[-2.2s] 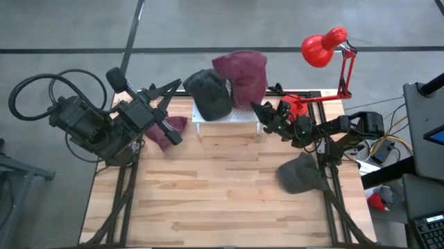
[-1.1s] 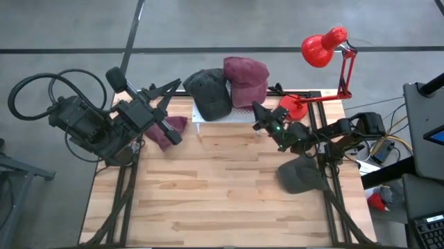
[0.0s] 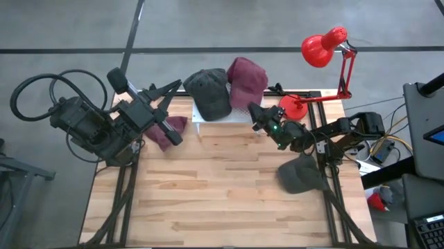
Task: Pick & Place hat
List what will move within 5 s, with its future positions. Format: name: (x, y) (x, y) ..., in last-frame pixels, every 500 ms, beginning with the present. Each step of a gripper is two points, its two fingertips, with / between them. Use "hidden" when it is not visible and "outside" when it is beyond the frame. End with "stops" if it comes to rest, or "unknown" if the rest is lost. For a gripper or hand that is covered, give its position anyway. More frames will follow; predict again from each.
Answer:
robot's left gripper: (181, 81)/(181, 81) (182, 84)/(182, 84) (162, 114)/(162, 114) (122, 190)/(122, 191) (120, 217)/(120, 217) (204, 179)/(204, 179) (194, 142)/(194, 142) (179, 139)/(181, 142) (169, 133)/(173, 138) (172, 129)/(176, 134) (169, 139)/(172, 142)
robot's right gripper: (250, 102)/(248, 104) (241, 112)/(240, 113) (230, 130)/(229, 125) (226, 162)/(228, 154) (247, 176)/(247, 167) (265, 174)/(263, 165) (289, 169)/(287, 161) (286, 159)/(285, 152) (284, 156)/(284, 150) stops

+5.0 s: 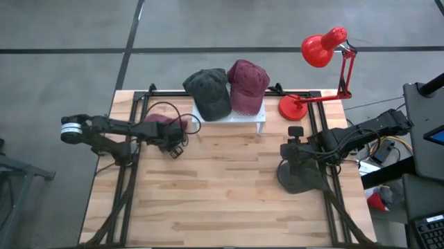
maroon baseball cap: (164, 131) (177, 149) (219, 158) (214, 172) (210, 183) (210, 183) (210, 183) (210, 183) (210, 183) (212, 179) (215, 173)
robot's left gripper: (169, 139)/(172, 142) (186, 155)/(187, 155) (216, 155)/(216, 155) (216, 164)/(216, 164) (220, 177)/(222, 178) (210, 184)/(211, 189) (184, 187)/(181, 194) (187, 186)/(184, 191) (189, 199)/(184, 202) (193, 189)/(190, 193) (203, 188)/(202, 191)
robot's right gripper: (283, 154)/(283, 150) (281, 154)/(281, 151) (282, 157)/(282, 154) (282, 162)/(282, 159) (272, 168)/(272, 164) (265, 184)/(264, 179) (257, 184)/(258, 180) (237, 198)/(239, 190) (233, 197)/(235, 189) stops

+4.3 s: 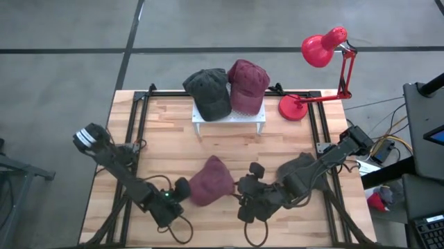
maroon baseball cap: (211, 182) (214, 176) (217, 170) (219, 165) (219, 165) (219, 165) (219, 165) (219, 165) (221, 162) (225, 158) (227, 159)
robot's left gripper: (191, 192)/(188, 196) (200, 189)/(199, 195) (204, 186)/(204, 186) (210, 187)/(210, 187) (208, 181)/(208, 181) (198, 187)/(198, 187) (187, 198)/(187, 198) (178, 203)/(178, 203) stops
robot's right gripper: (230, 194)/(233, 185) (231, 195)/(233, 186) (232, 197)/(234, 189) (237, 201)/(240, 195) (234, 197)/(237, 194) (220, 207)/(224, 203) (206, 214)/(210, 203) (199, 200)/(203, 191) (203, 191)/(208, 182) (213, 184)/(218, 176) (227, 180)/(229, 178)

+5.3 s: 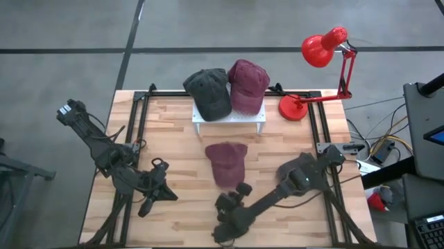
maroon baseball cap: (227, 163) (226, 162) (226, 162) (226, 162) (226, 162) (226, 162) (226, 162) (226, 162) (227, 168) (230, 177) (231, 178)
robot's left gripper: (177, 199)/(177, 200) (182, 188)/(182, 188) (185, 186)/(185, 186) (181, 196)/(181, 196) (173, 208)/(173, 208) (181, 191)/(181, 191) (187, 169)/(187, 169) (187, 168)/(187, 168) (186, 170)/(186, 170) (186, 169)/(186, 169) (197, 160)/(198, 161)
robot's right gripper: (230, 191)/(230, 191) (240, 208)/(241, 208) (230, 211)/(230, 211) (202, 218)/(202, 217) (186, 222)/(186, 222) (228, 171)/(228, 171) (234, 164)/(236, 162) (223, 163)/(224, 155) (223, 180)/(223, 174) (239, 195)/(237, 190) (234, 191)/(234, 183)

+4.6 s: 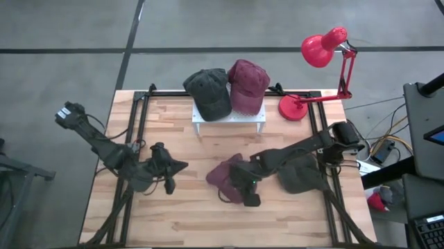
maroon baseball cap: (231, 178) (231, 178) (231, 178) (231, 178) (231, 178) (231, 178) (230, 178) (230, 178) (229, 181) (226, 192) (223, 204)
robot's left gripper: (188, 164)/(188, 165) (200, 160)/(202, 162) (215, 165)/(219, 169) (219, 166)/(223, 171) (219, 170)/(221, 173) (220, 170)/(220, 170) (217, 163)/(220, 167) (215, 163)/(220, 169) (214, 172)/(214, 173) (219, 168)/(219, 168) (216, 186)/(216, 186)
robot's right gripper: (239, 195)/(238, 191) (235, 191)/(235, 183) (241, 191)/(242, 182) (242, 192)/(242, 182) (242, 192)/(242, 183) (241, 193)/(242, 184) stops

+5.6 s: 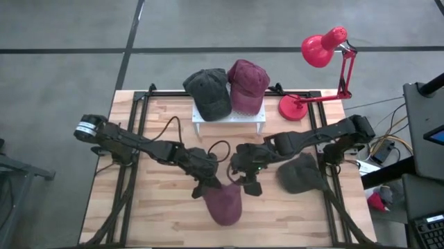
maroon baseball cap: (223, 202) (223, 202) (223, 197) (227, 191) (236, 186) (244, 162) (247, 124) (248, 103) (248, 98) stops
robot's left gripper: (220, 187)/(220, 187) (220, 189)/(220, 189) (222, 188)/(222, 189) (224, 189)/(222, 194) (218, 171)/(217, 176) (214, 151)/(213, 156) (208, 138)/(208, 143) (202, 120)/(203, 126) stops
robot's right gripper: (234, 184)/(232, 175) (226, 191)/(223, 183) (224, 193)/(223, 192) (228, 200)/(228, 200) (238, 190)/(238, 189) (253, 157)/(253, 157) (254, 116)/(254, 116) (253, 92)/(253, 91) (252, 87)/(252, 86) (252, 83)/(251, 81) (253, 80)/(252, 75)

